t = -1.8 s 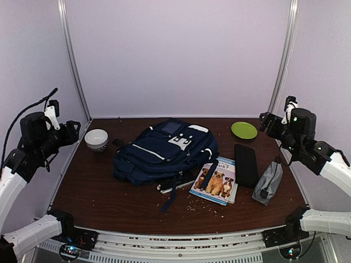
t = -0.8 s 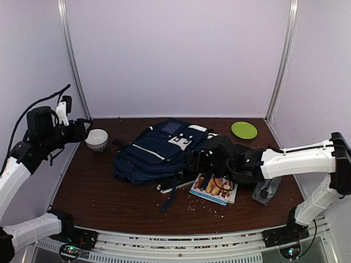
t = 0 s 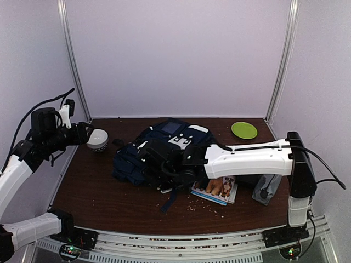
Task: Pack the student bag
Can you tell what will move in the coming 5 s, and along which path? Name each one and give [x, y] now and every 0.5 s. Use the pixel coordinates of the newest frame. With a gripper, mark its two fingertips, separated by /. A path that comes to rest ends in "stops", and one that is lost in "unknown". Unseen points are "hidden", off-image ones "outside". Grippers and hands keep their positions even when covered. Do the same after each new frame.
navy blue backpack: [166, 152] [166, 152] [166, 152] [166, 152] [166, 152] [169, 153] [172, 154] stops
robot's left gripper: [80, 129]/[96, 127] [101, 136]/[117, 139] [102, 151]/[120, 156] [90, 165]/[107, 164] [94, 172]/[111, 168] [114, 173]/[127, 166] [137, 172]/[138, 171] [142, 169]/[142, 169] [130, 176]/[130, 176] [127, 174]/[127, 174] [112, 151]/[125, 152]
robot's right gripper: [147, 171]/[161, 161] [194, 160]/[211, 157] [165, 159]/[181, 154] [137, 170]/[150, 159] [146, 170]/[151, 165] [164, 171]/[164, 171] [174, 164]/[175, 164] [181, 143]/[182, 143] [178, 156]/[179, 156] [178, 149]/[183, 147] [189, 148]/[208, 146]

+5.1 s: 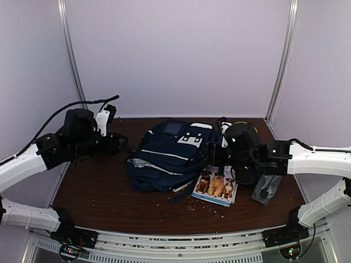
navy blue backpack: [172, 155] [172, 155] [172, 155] [172, 155] [172, 155] [172, 154] [172, 153] [169, 155] [162, 158] stops
robot's left gripper: [116, 138]/[131, 142] [140, 142]/[147, 160] [151, 150]/[154, 168] [155, 156]/[157, 167] [157, 162]/[158, 167] [158, 166]/[158, 166] [151, 150]/[151, 150] [155, 147]/[155, 147] [154, 152]/[154, 152] [168, 146]/[168, 146] [170, 142]/[170, 142]
robot's right gripper: [198, 150]/[216, 150] [209, 148]/[222, 157] [207, 153]/[220, 162] [208, 154]/[221, 161] [205, 160]/[216, 165] [206, 171]/[216, 172] [209, 151]/[220, 159] [210, 146]/[220, 158] [190, 134]/[197, 141] [189, 123]/[202, 130] [193, 151]/[206, 158]

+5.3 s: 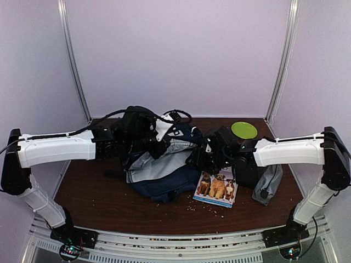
flat black case: [246, 165] [246, 165] [246, 165] [246, 165] [247, 165] [245, 165] [226, 162] [217, 164] [216, 167] [215, 162] [198, 158]
dog picture book: [217, 182] [217, 182] [217, 182] [217, 182] [217, 182] [216, 182] [214, 185] [212, 185] stops
robot's left gripper: [169, 138]/[169, 138] [159, 117]/[159, 117] [154, 117]/[154, 117] [156, 123]/[156, 123] [155, 126]/[155, 126] stops
robot's right gripper: [187, 161]/[199, 166] [177, 139]/[185, 142] [215, 140]/[229, 145] [231, 158]/[251, 159] [236, 170]/[252, 168] [247, 164]/[249, 164] [229, 160]/[231, 160] [221, 168]/[224, 168] [215, 171]/[225, 173] [221, 175]/[226, 176] [197, 164]/[201, 166]

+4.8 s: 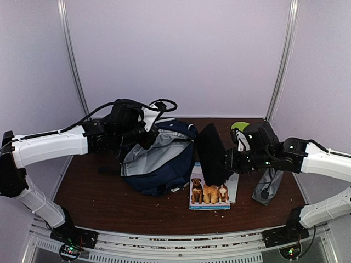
flat black case: [213, 155] [181, 162] [166, 161] [158, 158] [160, 158] [163, 160] [163, 160] [161, 159] [157, 159] stops
robot's left gripper: [157, 129]/[157, 129] [154, 123]/[154, 123] [153, 119]/[153, 119] [156, 126]/[156, 126] [157, 130]/[157, 130] [161, 129]/[161, 129] [162, 128]/[162, 128] [164, 129]/[164, 129] [163, 131]/[163, 131] [163, 131]/[163, 131] [167, 130]/[167, 130]
robot's right gripper: [216, 163]/[220, 165] [179, 173]/[183, 176] [165, 169]/[168, 172] [159, 162]/[161, 166] [154, 154]/[160, 163] [165, 158]/[175, 168] [166, 166]/[176, 172] [163, 167]/[168, 170] [161, 157]/[172, 163] [158, 159]/[168, 165] [158, 160]/[160, 161]

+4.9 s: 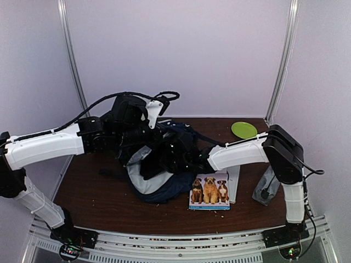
navy blue backpack: [160, 160] [158, 159] [158, 158] [157, 157] [156, 157] [155, 157] [155, 156] [155, 158] stops
flat black case: [157, 158] [163, 156] [164, 151] [164, 147] [163, 146] [160, 146] [158, 145] [158, 147] [153, 147] stops
robot's left gripper: [167, 130]/[167, 130] [167, 123]/[167, 123] [168, 124]/[168, 124] [167, 128]/[167, 128] [169, 130]/[169, 130] [166, 122]/[166, 122] [158, 115]/[158, 115] [149, 118]/[149, 118] [141, 118]/[141, 118] [139, 116]/[139, 116] [160, 127]/[160, 127]
robot's right gripper: [158, 160]/[160, 161] [167, 160]/[169, 161] [167, 149]/[168, 151] [158, 142]/[159, 144] [153, 135]/[154, 139] [154, 137]/[158, 147] [152, 135]/[160, 147] [184, 137]/[197, 145] [222, 161]/[234, 166] [251, 150]/[266, 158] [274, 170]/[289, 181]

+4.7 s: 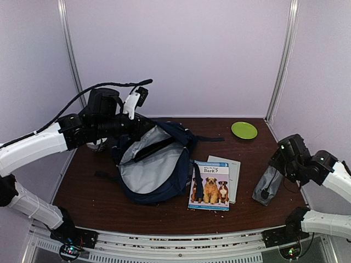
navy blue backpack: [154, 161] [152, 157] [151, 154] [151, 155] [151, 160] [151, 162] stops
dog picture book: [210, 185] [210, 185] [210, 185] [210, 185] [210, 185] [210, 184] [210, 184] [210, 184] [210, 181] [218, 165] [221, 160]
robot's left gripper: [154, 124]/[154, 124] [160, 129]/[160, 129] [144, 105]/[144, 105] [142, 114]/[142, 114] [139, 121]/[139, 121] [139, 123]/[139, 123] stops
robot's right gripper: [272, 157]/[287, 169] [272, 174]/[287, 185] [253, 155]/[267, 163] [213, 180]/[228, 184] [219, 194]/[234, 197] [218, 205]/[231, 212] [214, 202]/[225, 212] [215, 199]/[220, 208] [220, 199]/[221, 201] [229, 173]/[230, 173] [232, 178]/[232, 178]

